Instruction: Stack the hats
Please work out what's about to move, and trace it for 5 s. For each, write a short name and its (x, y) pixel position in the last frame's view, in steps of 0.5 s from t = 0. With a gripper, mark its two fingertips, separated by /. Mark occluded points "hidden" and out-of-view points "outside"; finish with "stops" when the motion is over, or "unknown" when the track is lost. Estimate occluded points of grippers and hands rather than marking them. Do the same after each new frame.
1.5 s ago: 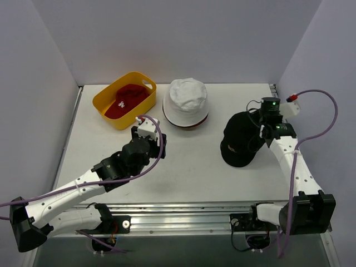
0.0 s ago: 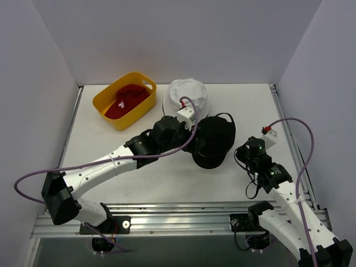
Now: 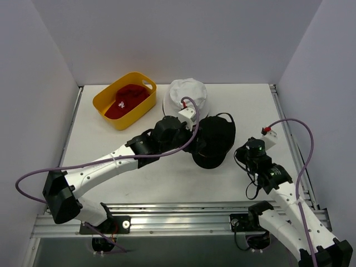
robot's left gripper: (195, 137)/(206, 143) (194, 148)/(205, 154) (182, 138)/(194, 143) (193, 143)/(205, 149) (188, 139)/(200, 144) (181, 128)/(193, 132) (151, 107)/(166, 108) (116, 89)/(129, 87) (124, 93)/(137, 92) (125, 102)/(135, 101) (133, 105)/(133, 105)
robot's right gripper: (238, 149)/(240, 150) (237, 146)/(240, 147) (235, 148)/(238, 150) (235, 148)/(238, 150) (235, 148)/(238, 150) (234, 148)/(238, 150) (230, 129)/(234, 130) (230, 132)/(235, 132) (230, 135)/(234, 134) stops

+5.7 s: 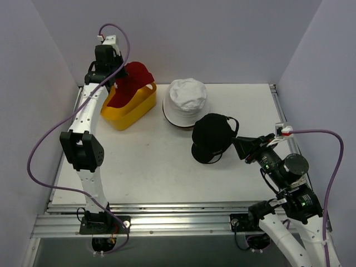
red baseball cap: (130, 83) (143, 85) (146, 108) (152, 121) (153, 122) (161, 123) (194, 125) (208, 133) (209, 138) stops
robot's left gripper: (125, 70)/(125, 70) (133, 71)/(133, 71) (138, 89)/(138, 89) (145, 106)/(145, 106) (146, 107)/(146, 107) (151, 109)/(151, 109) (185, 121)/(185, 121) (192, 123)/(192, 123) (194, 124)/(194, 124) (194, 125)/(197, 127) (198, 131)/(204, 134)
robot's right gripper: (232, 137)/(237, 136) (225, 133)/(232, 132) (203, 95)/(215, 93) (166, 117)/(179, 113) (169, 113)/(175, 112) (175, 110)/(177, 109) (212, 111)/(214, 110) (224, 122)/(226, 121) (217, 127)/(227, 126) (243, 107)/(250, 109) (231, 113)/(236, 114)

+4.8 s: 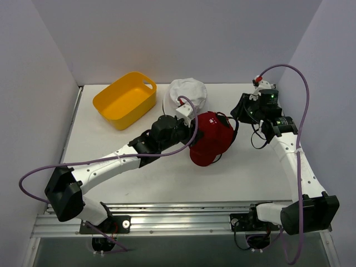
red baseball cap: (210, 138) (210, 138) (211, 138) (211, 139) (212, 139) (212, 138) (212, 137) (213, 135) (214, 135) (215, 135) (217, 135)
robot's left gripper: (198, 129)/(203, 133) (204, 133)/(204, 133) (202, 129)/(202, 129) (201, 127)/(201, 127) (190, 124)/(200, 131) (192, 130)/(202, 136) (198, 130)/(198, 130) (196, 127)/(196, 127) (197, 125)/(197, 125) (200, 125)/(200, 125) (201, 123)/(205, 128)
robot's right gripper: (232, 112)/(237, 113) (230, 116)/(235, 117) (229, 118)/(234, 118) (226, 123)/(228, 123) (228, 120)/(230, 120) (228, 120)/(230, 120) (229, 119)/(231, 119) (230, 119)/(232, 119) (232, 121)/(233, 121) (235, 124)/(237, 124) (239, 120)/(243, 121)

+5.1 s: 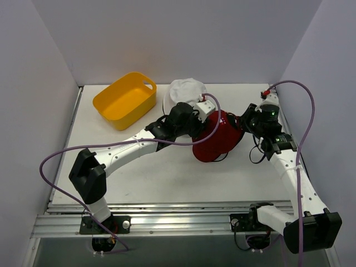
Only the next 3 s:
robot's left gripper: (202, 124)/(206, 128) (203, 123)/(207, 128) (199, 120)/(208, 128) (184, 110)/(201, 121) (167, 121)/(185, 129) (155, 127)/(172, 136) (154, 130)/(171, 140)
robot's right gripper: (239, 119)/(243, 120) (239, 121)/(243, 122) (242, 122)/(246, 123) (243, 117)/(248, 119) (243, 105)/(257, 110) (207, 112)/(230, 111) (218, 121)/(241, 119)

